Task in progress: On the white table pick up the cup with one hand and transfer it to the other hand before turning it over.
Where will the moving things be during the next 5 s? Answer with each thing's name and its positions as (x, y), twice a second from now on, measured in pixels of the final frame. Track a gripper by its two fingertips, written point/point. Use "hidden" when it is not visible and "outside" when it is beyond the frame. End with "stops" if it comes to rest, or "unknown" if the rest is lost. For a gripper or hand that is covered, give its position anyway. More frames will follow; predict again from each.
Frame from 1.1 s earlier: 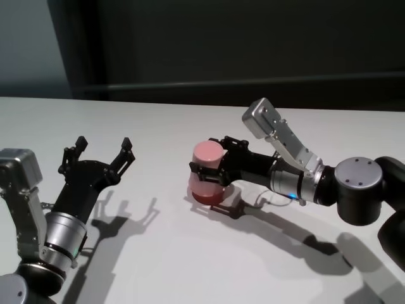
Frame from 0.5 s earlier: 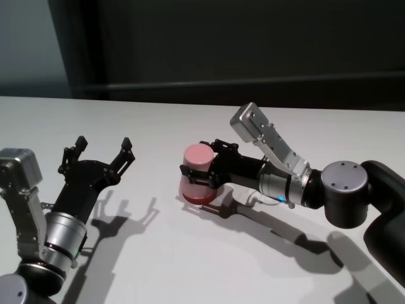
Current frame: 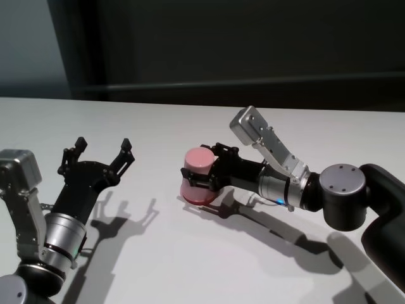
robot's right gripper: (181, 169)/(199, 149) (180, 170)/(201, 148) (178, 165)/(201, 140) (182, 142)/(208, 117) (207, 129)/(237, 107) (236, 134)/(270, 116) (261, 143)/(298, 127) (279, 150)/(317, 136) (288, 152)/(328, 140) (289, 150)/(330, 139) (282, 141)/(323, 130)

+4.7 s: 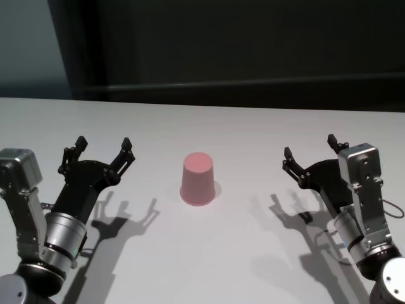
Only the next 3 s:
robot's right gripper: (286, 146)/(327, 135) (281, 138)/(321, 127) stops

